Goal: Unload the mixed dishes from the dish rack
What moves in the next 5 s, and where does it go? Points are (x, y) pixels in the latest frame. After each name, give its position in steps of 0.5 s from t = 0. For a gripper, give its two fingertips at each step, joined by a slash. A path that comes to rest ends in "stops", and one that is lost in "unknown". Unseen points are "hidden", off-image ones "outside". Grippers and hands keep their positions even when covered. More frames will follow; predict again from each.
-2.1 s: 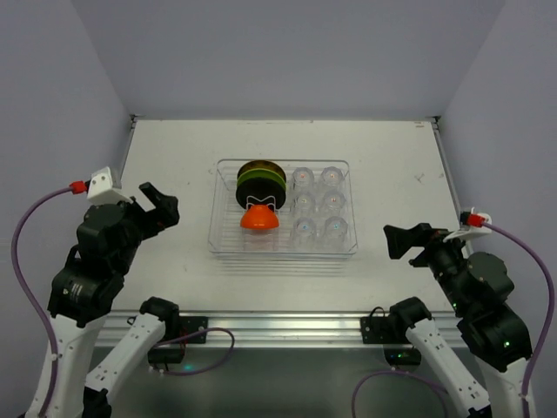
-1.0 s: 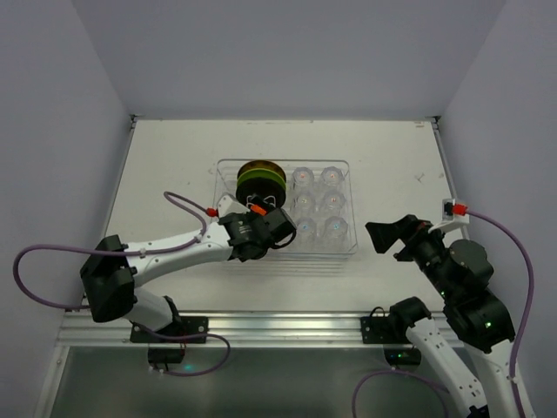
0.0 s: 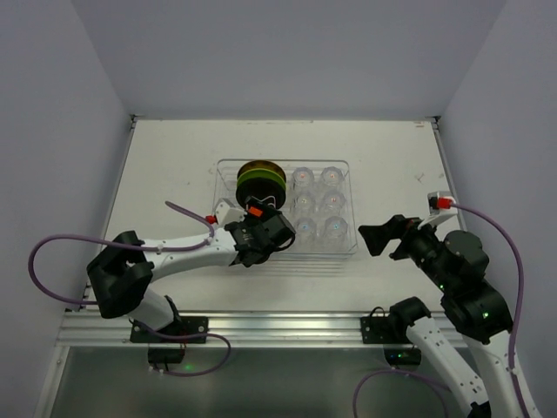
orange bowl: (259, 219) (259, 219) (260, 219) (261, 218) (261, 216) (262, 215) (259, 214) (258, 208) (258, 192) (258, 180) (276, 205)
robot's left gripper: (254, 231)/(270, 207) (256, 227)/(269, 205) (258, 226)/(270, 204) (261, 222)/(271, 199) (262, 218)/(268, 199) (261, 217)/(263, 206) (261, 214)/(262, 209) (259, 200)/(259, 196) (259, 187)/(259, 187) (274, 161)/(274, 161) (290, 231)/(290, 231)
robot's right gripper: (361, 226)/(389, 223) (353, 227)/(380, 220) (350, 228)/(376, 220) (350, 229)/(376, 221) (347, 229)/(373, 221) (342, 234)/(365, 226) (342, 234)/(365, 226) (343, 231)/(365, 225) (345, 230)/(368, 225) (362, 224)/(389, 222) (355, 211)/(382, 206)

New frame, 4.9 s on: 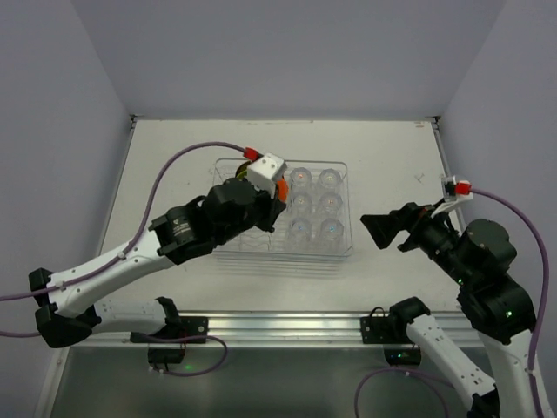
orange bowl: (271, 189) (294, 253) (297, 267) (298, 268) (313, 240) (351, 181) (375, 168) stops
robot's left gripper: (285, 204)/(285, 204) (296, 283)/(296, 283) (296, 299)/(296, 299) (297, 298)/(297, 298) (289, 254)/(296, 290) (222, 181)/(257, 198) (192, 205)/(228, 216) (202, 202)/(236, 213) (224, 200)/(256, 195) (250, 203)/(265, 176) (251, 191)/(256, 168)
robot's right gripper: (363, 214)/(390, 210) (322, 230)/(346, 223) (306, 270)/(323, 257) (310, 268)/(318, 262) (320, 246)/(321, 245) (380, 173)/(381, 173) (389, 175)/(390, 175) (386, 176)/(389, 178) (391, 160)/(413, 180) (379, 197)/(388, 215) (375, 217)/(389, 231)

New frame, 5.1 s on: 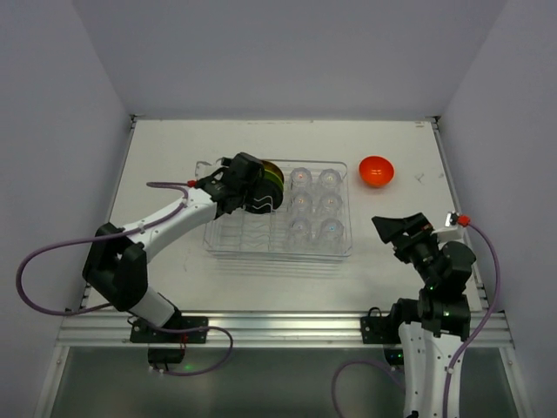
black plate: (259, 195) (259, 195) (257, 195) (256, 191) (257, 185) (252, 181) (246, 176) (245, 170) (290, 202) (307, 216) (304, 224)
robot's left gripper: (251, 189)/(255, 169) (258, 184)/(260, 177) (260, 180)/(260, 180) (257, 183)/(257, 183) (259, 174)/(259, 174) (255, 169)/(255, 169) (244, 169)/(244, 169) (248, 159)/(248, 159) (295, 231)/(295, 231) (303, 244)/(303, 244) (298, 248)/(298, 248)
robot's right gripper: (375, 217)/(389, 232) (377, 219)/(394, 233) (381, 220)/(400, 232) (381, 221)/(400, 233) (381, 221)/(401, 232) (380, 220)/(401, 232) (378, 217)/(399, 229) (357, 211)/(375, 220) (338, 198)/(359, 201) (331, 200)/(352, 201) (328, 207)/(352, 206)

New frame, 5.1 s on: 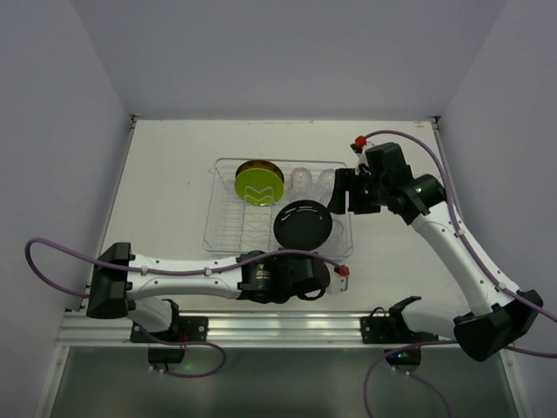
black plate: (303, 226) (305, 225) (316, 217) (366, 195) (389, 211) (388, 216) stops
robot's left gripper: (295, 249)/(295, 249) (296, 247)/(296, 247) (296, 238)/(296, 250) (233, 157)/(263, 178) (204, 145)/(238, 146) (219, 152)/(249, 144) (238, 194)/(258, 171) (252, 194)/(264, 167) (254, 188)/(261, 164) (255, 182)/(258, 169) (259, 172)/(259, 172)
robot's right gripper: (329, 208)/(351, 207) (324, 219)/(331, 219) (332, 213)/(332, 214) (394, 199)/(395, 200) (404, 224)/(405, 225) (401, 220)/(408, 235) (419, 192)/(434, 219) (386, 205)/(401, 222) (380, 208)/(395, 222) stops

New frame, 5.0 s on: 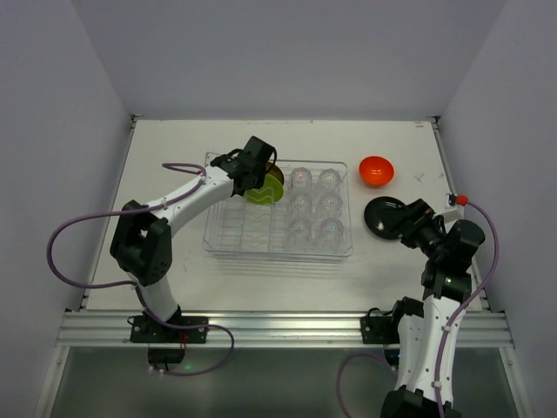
green plate: (259, 187) (263, 180) (263, 172) (264, 174) (280, 193) (290, 211) (289, 216) (290, 222) (292, 225) (305, 220) (380, 190)
robot's left gripper: (259, 172)/(259, 172) (263, 172)/(263, 171) (265, 158)/(265, 157) (275, 179)/(275, 179) (297, 228)/(298, 229) (293, 240)/(293, 240) (287, 242)/(287, 243) (282, 247)/(282, 248) (285, 249)/(284, 250) (289, 237)/(287, 254) (206, 138)/(243, 150)
robot's right gripper: (377, 209)/(392, 221) (377, 209)/(392, 221) (375, 208)/(391, 220) (373, 207)/(388, 217) (357, 207)/(374, 213) (342, 213)/(357, 218) (318, 199)/(334, 199) (309, 212)/(326, 211) (314, 216)/(321, 216) (318, 211)/(319, 211) (400, 199)/(400, 200)

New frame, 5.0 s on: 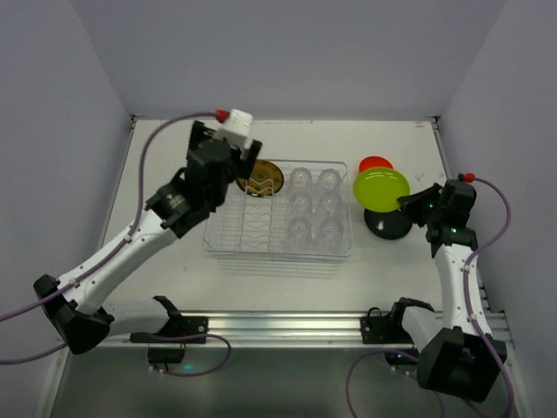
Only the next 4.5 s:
green plate: (381, 189) (391, 206) (391, 208) (390, 210) (389, 213) stops
robot's left gripper: (206, 138)/(243, 150) (182, 140)/(217, 140) (189, 144)/(223, 145) (193, 145)/(226, 146) (188, 146)/(222, 145) (224, 182)/(244, 160) (257, 181)/(265, 152) (259, 170)/(262, 157) (261, 162)/(262, 161) (258, 160)/(258, 160)
robot's right gripper: (400, 199)/(401, 200) (411, 216)/(411, 217) (407, 217)/(409, 221) (407, 218)/(409, 222) (406, 214)/(416, 231) (389, 200)/(410, 218) (369, 218)/(388, 231) (367, 224)/(387, 234) stops

